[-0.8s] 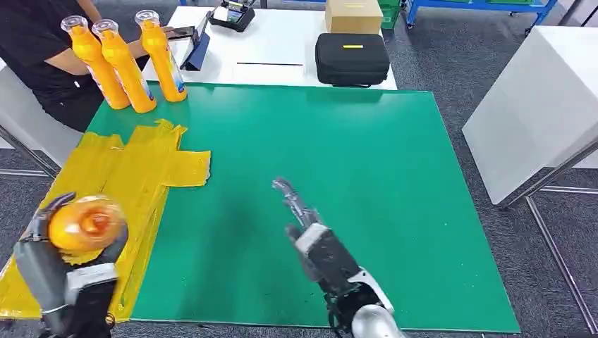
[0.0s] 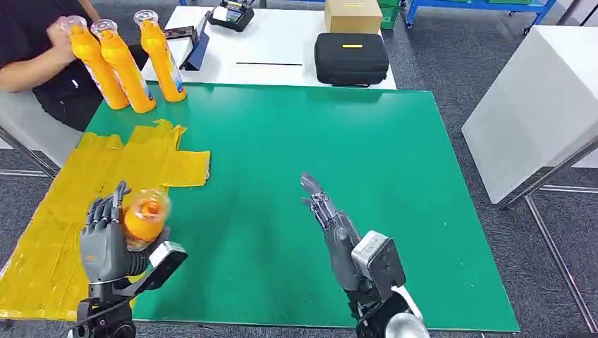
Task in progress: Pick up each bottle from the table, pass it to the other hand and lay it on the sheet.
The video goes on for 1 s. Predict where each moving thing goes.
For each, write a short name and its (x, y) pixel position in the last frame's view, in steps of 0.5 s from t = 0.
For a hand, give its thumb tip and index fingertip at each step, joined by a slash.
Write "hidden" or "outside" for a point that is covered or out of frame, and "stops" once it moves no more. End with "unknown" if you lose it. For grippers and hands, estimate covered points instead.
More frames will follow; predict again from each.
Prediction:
orange drink bottle: (145, 221) (183, 229) (212, 224)
left robot hand: (167, 230)/(123, 182) (173, 236)/(132, 191) (172, 236)/(138, 192)
person's hand: (73, 21)/(84, 26) (34, 80)/(44, 86) (69, 111)/(75, 123)

